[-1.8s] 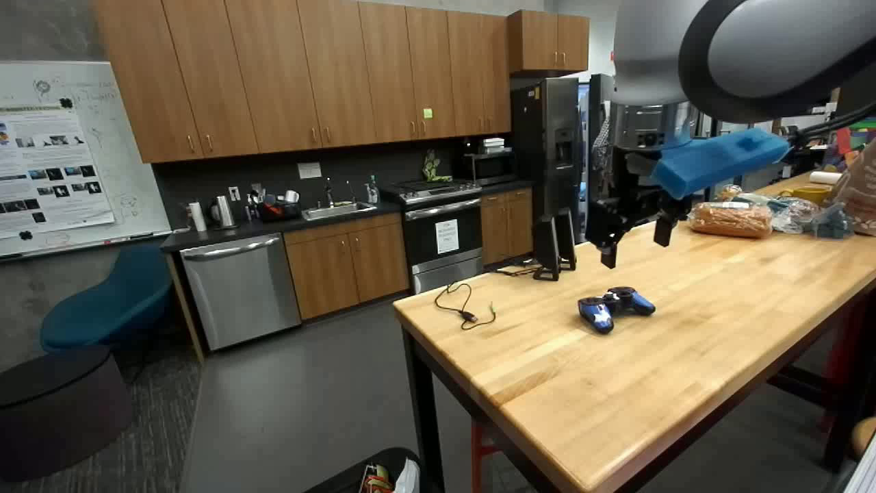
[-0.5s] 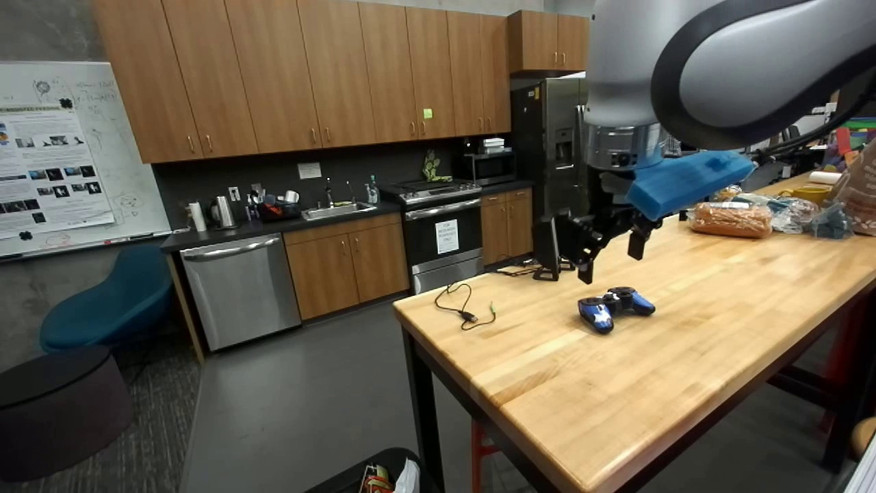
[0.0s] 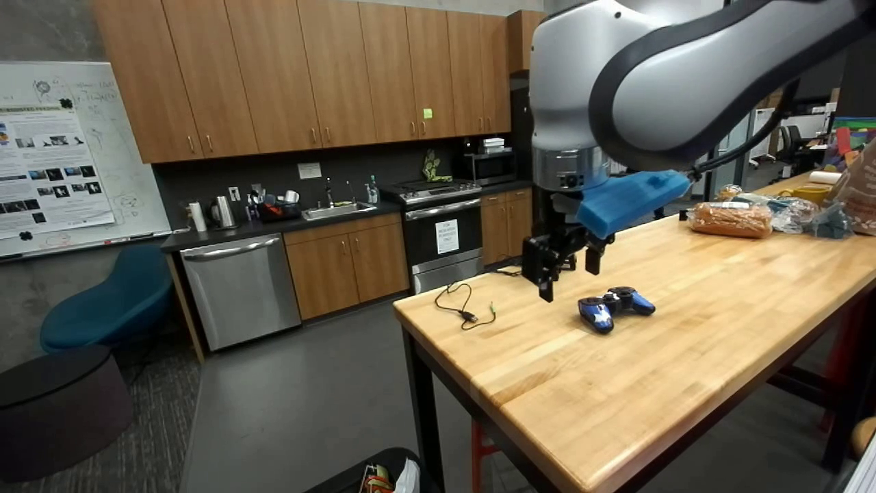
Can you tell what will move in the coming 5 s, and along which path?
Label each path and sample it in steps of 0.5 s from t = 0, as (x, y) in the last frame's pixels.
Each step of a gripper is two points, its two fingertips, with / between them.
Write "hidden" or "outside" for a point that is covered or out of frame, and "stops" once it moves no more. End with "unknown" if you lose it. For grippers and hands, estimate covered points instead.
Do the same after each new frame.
gripper: (590, 275)/(549, 300) (544, 289)/(508, 316) (518, 298)/(483, 323) stops

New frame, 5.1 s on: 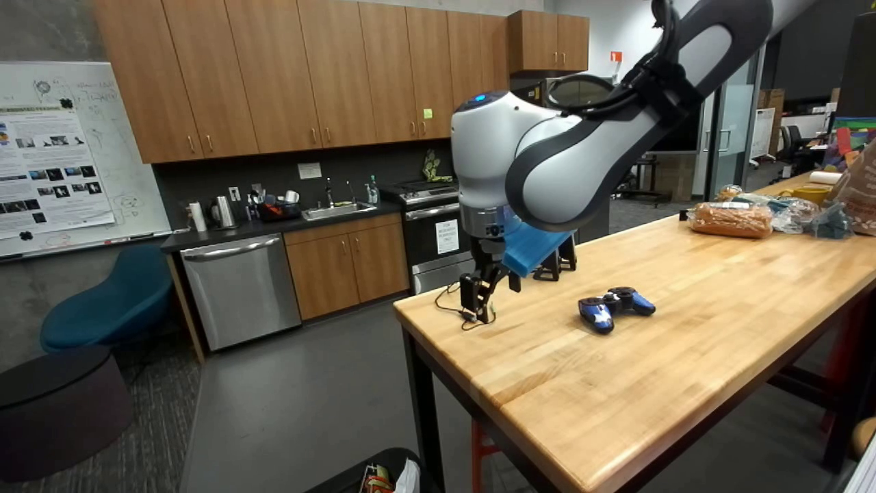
gripper: (514, 292)/(485, 320) (514, 292)/(485, 320) (514, 292)/(485, 320) (513, 296)/(483, 323) (495, 293)/(464, 317) (495, 289)/(467, 313) (490, 295)/(464, 319) (490, 296)/(463, 320) (485, 314)/(458, 336) (476, 300)/(448, 319) (479, 303)/(452, 321)

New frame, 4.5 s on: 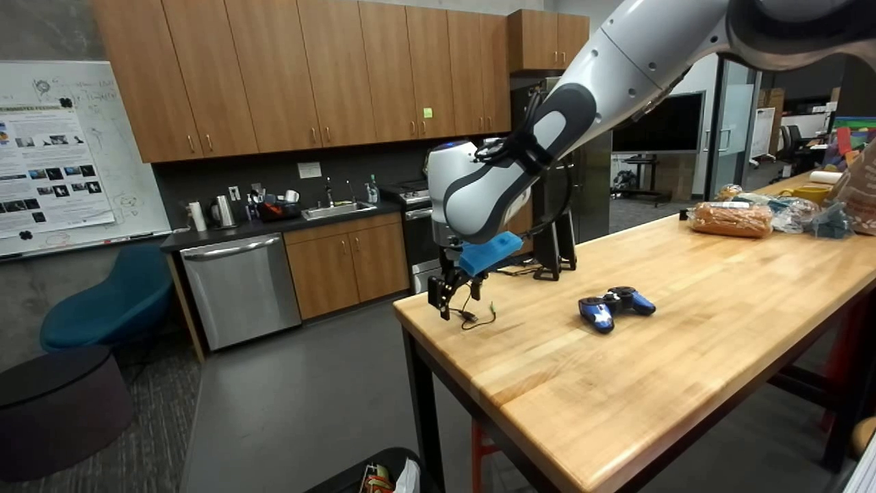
black cable: (463, 307) (463, 307) (463, 307) (462, 308) (460, 310) (460, 306) (466, 307) (476, 307) (487, 304) stops
gripper: (476, 301)/(448, 319) (479, 302)/(452, 321) (477, 309)/(450, 326) (472, 317)/(459, 325) (467, 319)/(461, 322) (464, 311)/(458, 314) (484, 316)/(478, 320) (511, 318)/(506, 323) (553, 322)/(547, 327) (581, 323)/(575, 329) (590, 310)/(584, 317)

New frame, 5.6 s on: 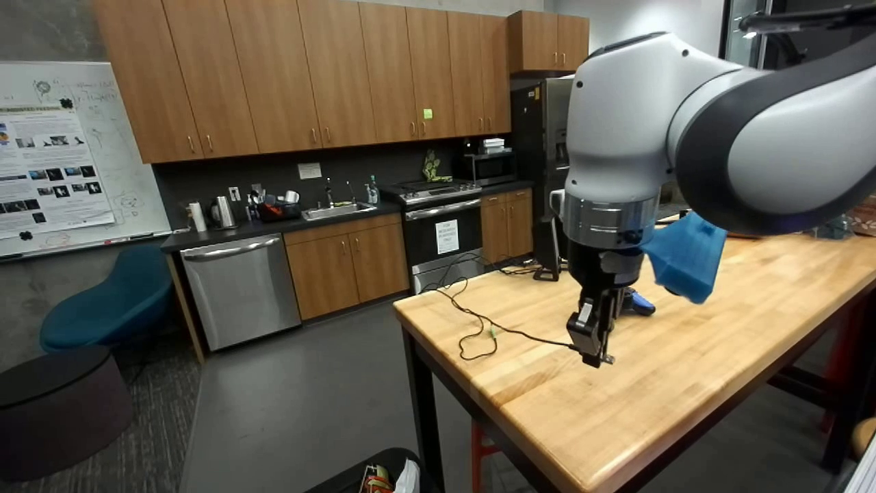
black cable: (489, 322) (498, 339) (500, 353) (486, 353) (473, 353) (440, 342) (422, 331) (430, 329) stops
gripper: (596, 354)/(591, 363) (644, 402)/(640, 413) (663, 434)/(660, 446) (686, 451)/(684, 463) (706, 476)/outside (699, 458)/outside (627, 419)/(607, 473) (555, 377)/(532, 424) (491, 344)/(465, 386) (456, 325)/(429, 359) (445, 313)/(417, 340)

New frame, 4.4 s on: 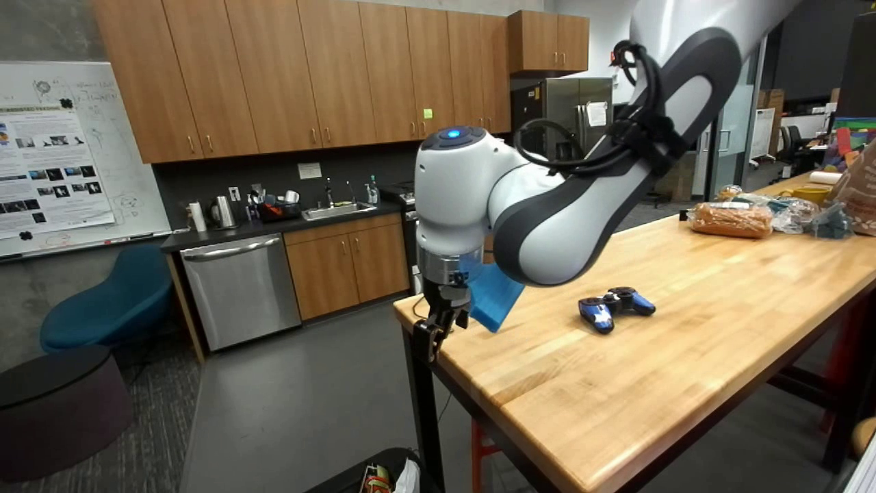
black cable: (430, 329) (430, 329) (430, 329) (430, 329) (430, 329) (431, 329) (434, 328) (459, 324) (479, 319) (490, 314) (496, 305)
gripper: (461, 328)/(434, 364) (446, 314)/(418, 343) (449, 308)/(420, 332) (450, 311)/(421, 334) (451, 321)/(428, 336) (444, 327)/(437, 331) (458, 326)/(452, 330) (501, 331)/(496, 336) (558, 336)/(552, 341) (596, 337)/(590, 342) (622, 321)/(616, 326)

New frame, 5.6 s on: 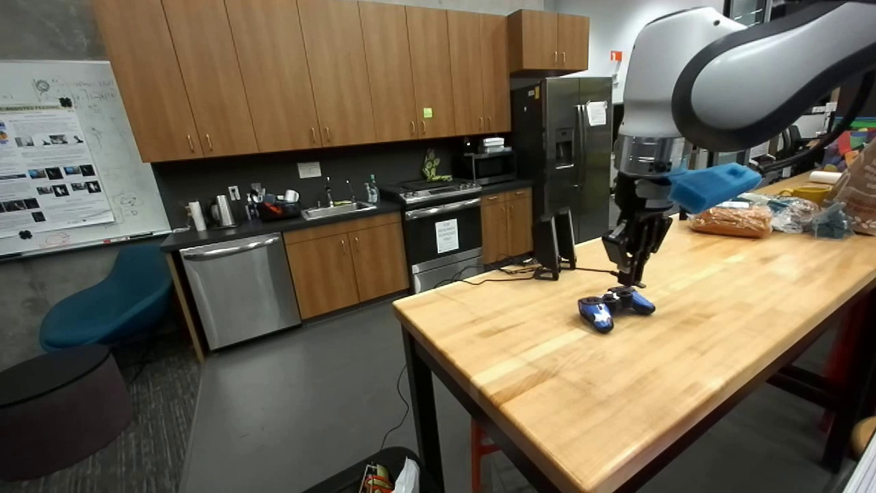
black cable: (504, 286) (529, 298) (541, 319) (539, 322) (504, 313) (459, 306) stops
gripper: (633, 283)/(626, 286) (690, 306)/(684, 312) (715, 346)/(711, 354) (709, 365)/(707, 374) (716, 359)/(711, 380) (688, 343)/(675, 379) (617, 339)/(597, 371) (547, 316)/(517, 341) (502, 287)/(466, 305) (497, 263)/(463, 278) (508, 256)/(476, 270)

